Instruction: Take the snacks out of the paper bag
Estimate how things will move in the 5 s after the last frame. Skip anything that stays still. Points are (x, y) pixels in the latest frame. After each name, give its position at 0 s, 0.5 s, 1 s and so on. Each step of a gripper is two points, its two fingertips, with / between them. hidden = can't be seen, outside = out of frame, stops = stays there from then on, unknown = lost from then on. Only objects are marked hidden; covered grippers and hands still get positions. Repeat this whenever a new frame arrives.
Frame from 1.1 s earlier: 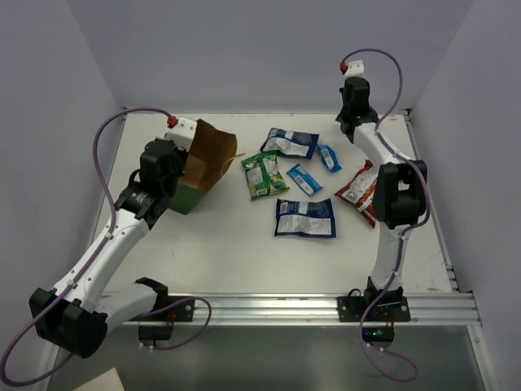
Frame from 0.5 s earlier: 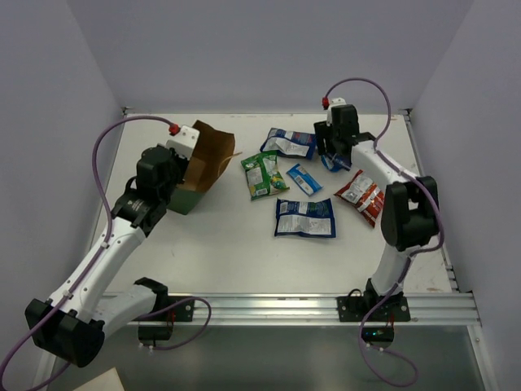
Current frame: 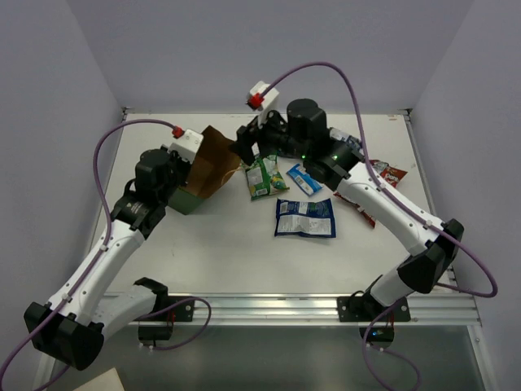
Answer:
green paper bag: (203, 170) (202, 180) (201, 190) (202, 189) (199, 189) (198, 188) (198, 191) (195, 191) (193, 171) (185, 142) (189, 137)
green and yellow snack packet: hidden (190, 197) (188, 206) (187, 204) hidden hidden (187, 195) (200, 178) (230, 169) (257, 188) (240, 228)
robot's left gripper: (183, 157)/(183, 157) (184, 164)/(184, 164) (183, 176)/(183, 177) (187, 175)/(187, 175) (186, 169)/(186, 169) (183, 168)/(184, 168) (185, 171)/(185, 171) (182, 172)/(183, 172) (172, 156)/(173, 156) (162, 125)/(162, 125) (168, 118)/(168, 117)
robot's right gripper: (230, 146)/(248, 126) (200, 209)/(211, 190) (196, 231)/(208, 212) (188, 220)/(201, 201) (184, 225)/(193, 204) (184, 217)/(186, 211) (192, 206)/(193, 206) (208, 176)/(209, 175) (258, 142)/(259, 141) (261, 184)/(261, 183) (251, 235)/(264, 211)

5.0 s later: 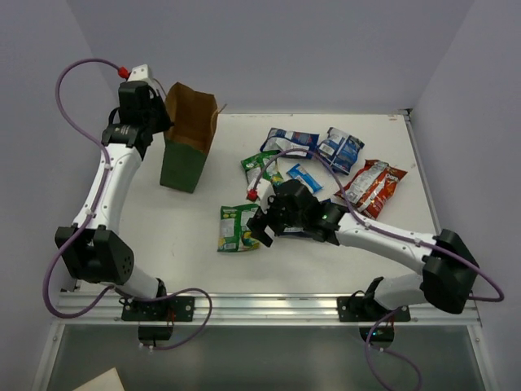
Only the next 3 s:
green paper bag: (189, 137) (198, 121) stops
robot's left gripper: (168, 118)/(168, 117) (178, 101)/(178, 101) (157, 111)/(178, 101) (143, 93)/(170, 84) (120, 125)/(158, 124) (102, 162)/(142, 157) (111, 164)/(149, 159)
robot's right gripper: (251, 235)/(264, 211) (264, 212)/(284, 187) (271, 210)/(293, 186) (285, 177)/(316, 155) (386, 131)/(432, 134) (425, 153)/(472, 162) (438, 172)/(482, 183)

